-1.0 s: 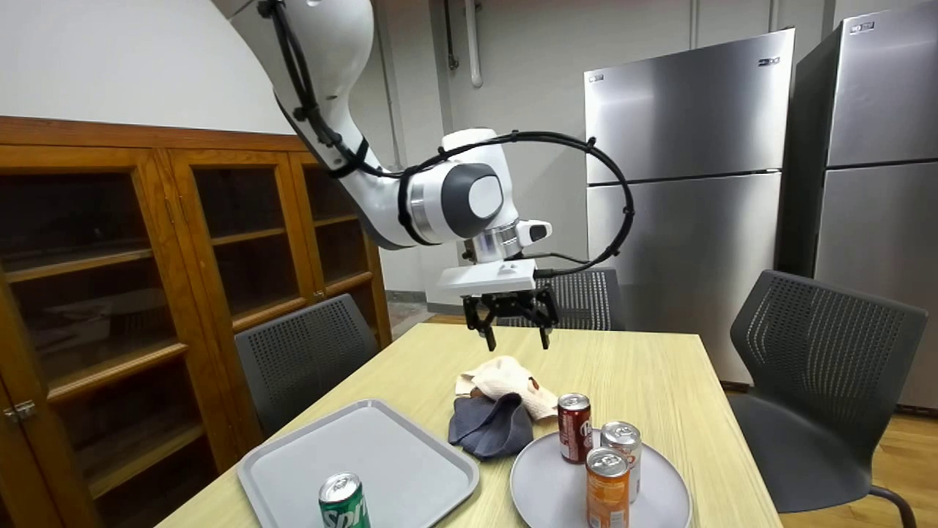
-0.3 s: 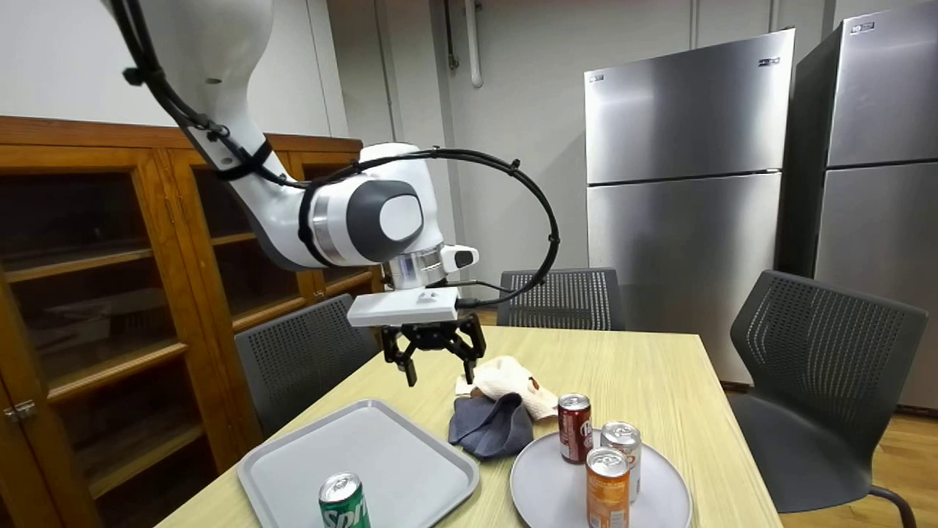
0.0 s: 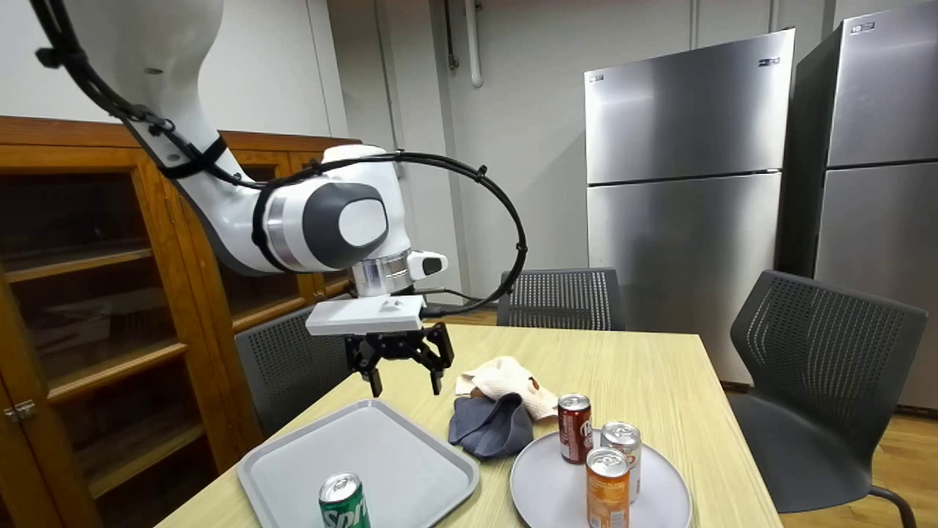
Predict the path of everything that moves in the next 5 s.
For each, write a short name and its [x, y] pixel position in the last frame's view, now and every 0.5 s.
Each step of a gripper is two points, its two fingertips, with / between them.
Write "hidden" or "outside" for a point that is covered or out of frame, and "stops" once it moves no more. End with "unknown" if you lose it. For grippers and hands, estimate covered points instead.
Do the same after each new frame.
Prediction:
green Sprite can: [346, 512] [346, 512] [346, 512] [346, 512] [346, 512] [346, 512] [346, 512] [346, 512] [346, 512] [346, 511] [367, 497]
gripper: [436, 390]/[380, 394] [395, 414]/[336, 420] [383, 433]/[322, 439] [375, 466]/[313, 475] [374, 479]/[312, 489] [373, 485]/[310, 495] [365, 510]/[299, 520] [372, 506]/[308, 519] [376, 499]/[312, 513] [367, 506]/[324, 515] [375, 507]/[333, 514]

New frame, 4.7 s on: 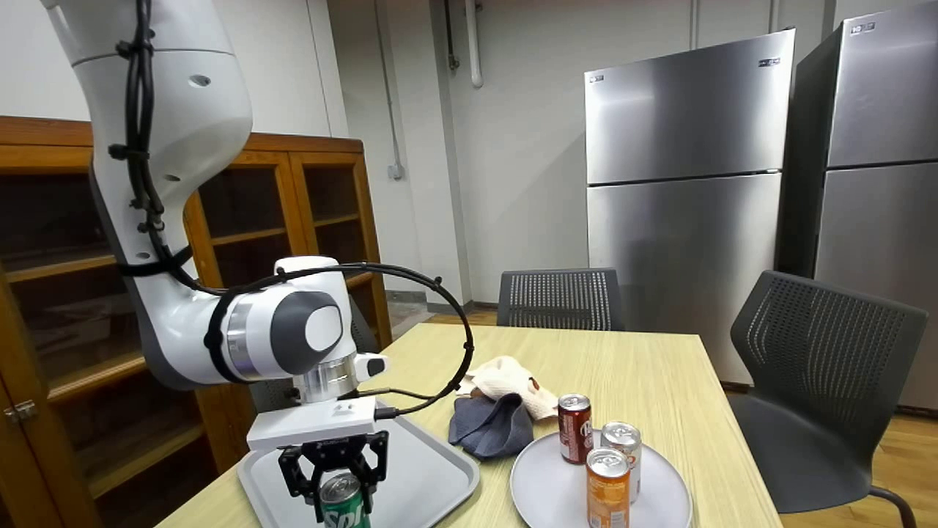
green Sprite can: [346, 510] [385, 485] [425, 460] [464, 437] [502, 443] [526, 449] [542, 455] stops
gripper: [367, 506]/[325, 516] [398, 502]/[357, 506] [447, 459]/[409, 459] [483, 434]/[447, 431] [521, 444]/[487, 435] [551, 455]/[520, 438] [558, 462]/[530, 443] [558, 466]/[526, 444] [560, 439]/[517, 413] [549, 418]/[498, 399] [499, 430]/[445, 416]

